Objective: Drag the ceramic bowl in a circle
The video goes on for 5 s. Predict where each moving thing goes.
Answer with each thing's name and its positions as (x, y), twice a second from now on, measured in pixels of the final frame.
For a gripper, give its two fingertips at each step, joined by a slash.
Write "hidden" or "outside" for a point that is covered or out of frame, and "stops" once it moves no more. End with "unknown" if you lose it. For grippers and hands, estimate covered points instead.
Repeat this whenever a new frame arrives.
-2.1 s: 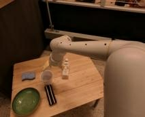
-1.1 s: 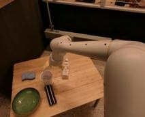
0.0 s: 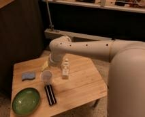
green ceramic bowl: (26, 102) (26, 102) (26, 102) (26, 102) (26, 102) (26, 102) (26, 102) (26, 102) (26, 102) (25, 102) (23, 102)
robot's right gripper: (43, 71)/(59, 69) (34, 82)/(52, 77) (22, 101)/(42, 91) (20, 103)/(39, 93) (22, 100)/(39, 91) (24, 98)/(40, 89) (28, 96)/(39, 89) (28, 96)/(39, 89) (29, 96)/(40, 90) (32, 94)/(36, 92) (33, 93)/(34, 92)

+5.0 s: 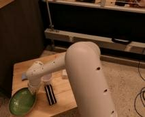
green ceramic bowl: (23, 102) (28, 97) (34, 95) (31, 104) (26, 110) (19, 104) (22, 97) (30, 95) (33, 98) (31, 104) (24, 108)
robot's right gripper: (33, 93)/(34, 92) (37, 89)/(38, 88) (43, 88)/(44, 88) (45, 96)/(46, 95) (38, 101)/(39, 100) (24, 95)/(25, 94) (31, 87)/(32, 87) (40, 86)/(41, 86) (43, 90)/(44, 89) (43, 95)/(44, 94) (32, 102)/(33, 101)

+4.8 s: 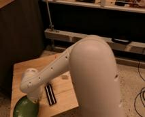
green ceramic bowl: (26, 110) (20, 106) (20, 100) (28, 95) (31, 98) (26, 106) (16, 111) (19, 102) (24, 94) (25, 100) (26, 106)
robot's right gripper: (37, 100)/(38, 99) (26, 98)/(27, 98) (29, 90)/(30, 89) (38, 88)/(39, 87) (42, 91)/(43, 90) (38, 99)/(39, 98) (26, 102)/(27, 101) (26, 93)/(27, 93) (36, 85)/(37, 84) (46, 87)/(47, 87) (45, 95)/(46, 94)

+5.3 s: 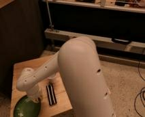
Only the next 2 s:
green ceramic bowl: (27, 109) (26, 104) (25, 98) (28, 98) (34, 101)
robot's right gripper: (39, 100)/(40, 99) (27, 100)/(28, 99) (30, 90)/(31, 89) (41, 87)/(42, 86) (46, 91)/(46, 90)

